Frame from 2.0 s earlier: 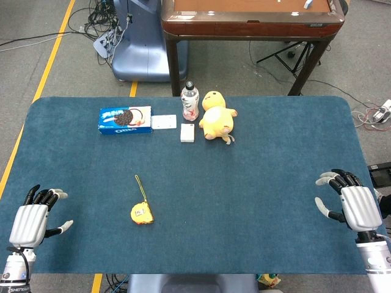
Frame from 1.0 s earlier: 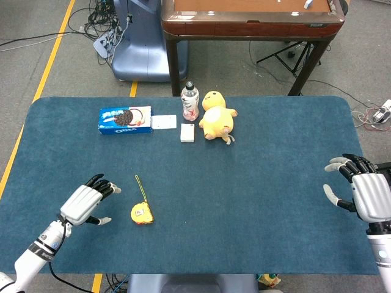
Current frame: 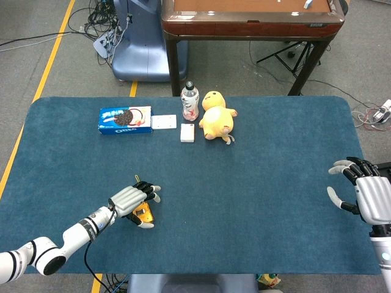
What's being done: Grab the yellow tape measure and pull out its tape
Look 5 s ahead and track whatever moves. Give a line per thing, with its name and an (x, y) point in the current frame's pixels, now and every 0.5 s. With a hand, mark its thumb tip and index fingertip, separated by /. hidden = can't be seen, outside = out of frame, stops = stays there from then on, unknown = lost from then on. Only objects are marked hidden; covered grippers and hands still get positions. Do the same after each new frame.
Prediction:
yellow tape measure: (142, 214) (142, 214) (131, 218) (131, 218) (131, 218) (134, 211) (135, 211) (135, 211) (138, 206) (146, 195) (161, 187)
left robot hand: (153, 226)/(159, 201) (147, 228)/(150, 206) (128, 228)/(129, 206) (125, 230)/(140, 198) (125, 231)/(139, 197) (128, 222)/(141, 190) (129, 223)/(141, 197) (130, 223)/(138, 200) (135, 218)/(140, 196) (144, 208)/(148, 185) (159, 200)/(162, 175)
right robot hand: (328, 187)/(329, 172) (327, 189)/(329, 173) (323, 189)/(323, 173) (324, 189)/(326, 174) (324, 190)/(325, 175) (328, 191)/(329, 175) (329, 190)/(329, 175) (327, 190)/(328, 175) (315, 191)/(315, 175) (286, 191)/(285, 174) (250, 195)/(247, 171)

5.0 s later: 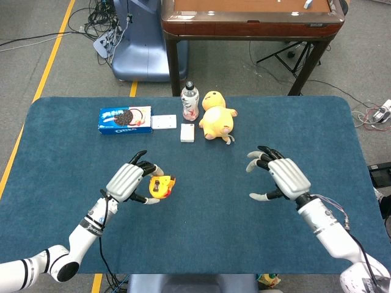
yellow tape measure: (161, 187) (172, 188) (173, 186) (175, 187) (175, 187) (173, 186) (169, 185) (168, 187) (167, 187) (159, 186) (144, 190)
left robot hand: (159, 200)/(162, 175) (169, 202)/(172, 176) (172, 201)/(174, 175) (174, 201)/(176, 176) (174, 201)/(176, 176) (172, 200)/(173, 174) (168, 199)/(169, 174) (167, 200)/(168, 175) (166, 201)/(168, 176) (158, 200)/(159, 175) (143, 203)/(145, 178)
right robot hand: (250, 195)/(247, 171) (216, 195)/(213, 172) (200, 194)/(196, 172) (192, 194)/(188, 172) (188, 195)/(184, 173) (188, 195)/(184, 176) (190, 194)/(190, 179) (193, 188)/(194, 180) (193, 180)/(194, 177) (203, 176)/(203, 173) (244, 172)/(244, 168)

